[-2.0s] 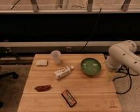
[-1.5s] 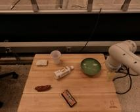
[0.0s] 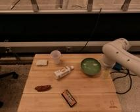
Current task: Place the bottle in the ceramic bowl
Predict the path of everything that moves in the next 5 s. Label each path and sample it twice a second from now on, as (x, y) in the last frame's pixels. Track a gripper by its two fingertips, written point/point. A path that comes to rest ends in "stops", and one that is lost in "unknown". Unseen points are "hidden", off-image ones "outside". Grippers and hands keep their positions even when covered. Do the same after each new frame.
robot's right gripper: (103, 79)/(99, 63) (101, 77)/(96, 62) (95, 76)/(90, 61) (89, 75)/(83, 61) (85, 74)/(77, 61) (82, 74)/(73, 61) (80, 73)/(71, 61) (78, 73)/(69, 61) (76, 72)/(68, 61) (75, 72)/(66, 62) (74, 73)/(65, 62)

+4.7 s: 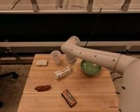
robot's right gripper: (74, 72)/(66, 62) (73, 73)/(64, 63) (71, 73)/(62, 63) (70, 74)/(61, 65) (69, 75)/(59, 65) (68, 75)/(59, 67) (67, 76)/(57, 67) (67, 75)/(57, 68) stops

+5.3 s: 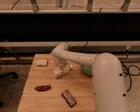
white plastic bottle: (62, 71) (63, 70) (67, 67) (71, 64) (73, 62) (77, 60) (81, 60) (85, 60) (87, 60) (87, 60) (88, 61)
robot's right gripper: (65, 74)/(59, 69) (63, 71)/(62, 70) (66, 68)/(65, 67) (70, 65)/(69, 64) (73, 63)/(72, 62) (76, 61)/(75, 60) (81, 60)/(80, 59) (84, 60)/(83, 59) (86, 61)/(85, 60) (86, 61)/(85, 60) (87, 61)/(86, 60)

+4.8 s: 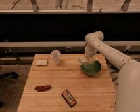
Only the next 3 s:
robot's right gripper: (87, 61)/(86, 60) (88, 62)/(87, 60) (89, 62)/(88, 60) (89, 62)/(88, 61) (90, 63)/(88, 60) (91, 64)/(87, 60) (91, 64)/(88, 60)

